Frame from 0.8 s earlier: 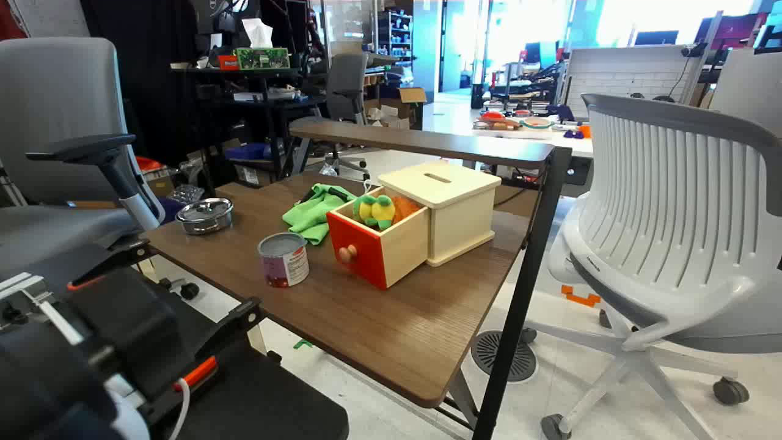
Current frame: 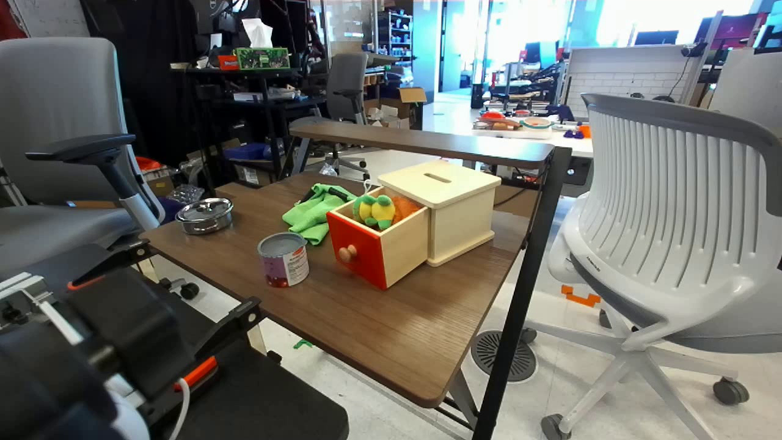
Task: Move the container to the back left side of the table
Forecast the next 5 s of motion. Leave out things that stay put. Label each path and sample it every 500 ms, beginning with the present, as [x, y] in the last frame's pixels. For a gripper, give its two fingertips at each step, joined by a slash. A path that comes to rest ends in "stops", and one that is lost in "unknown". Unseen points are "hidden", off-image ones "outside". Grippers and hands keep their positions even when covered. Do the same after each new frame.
small tin can with purple label: [283, 260] [283, 260] [283, 260] [283, 260] [283, 260] [286, 257] [286, 238] [272, 201] [255, 174] [259, 180] [267, 190]
gripper: outside/[114, 28] [228, 122]/[206, 122] [254, 203]/[230, 190] [269, 247]/[244, 228] [289, 260]/[262, 241] [292, 260]/[269, 245] [299, 252]/[280, 239] [284, 199]/[263, 191] [265, 168]/[242, 165] [272, 178]/[250, 176] [282, 191]/[256, 189]

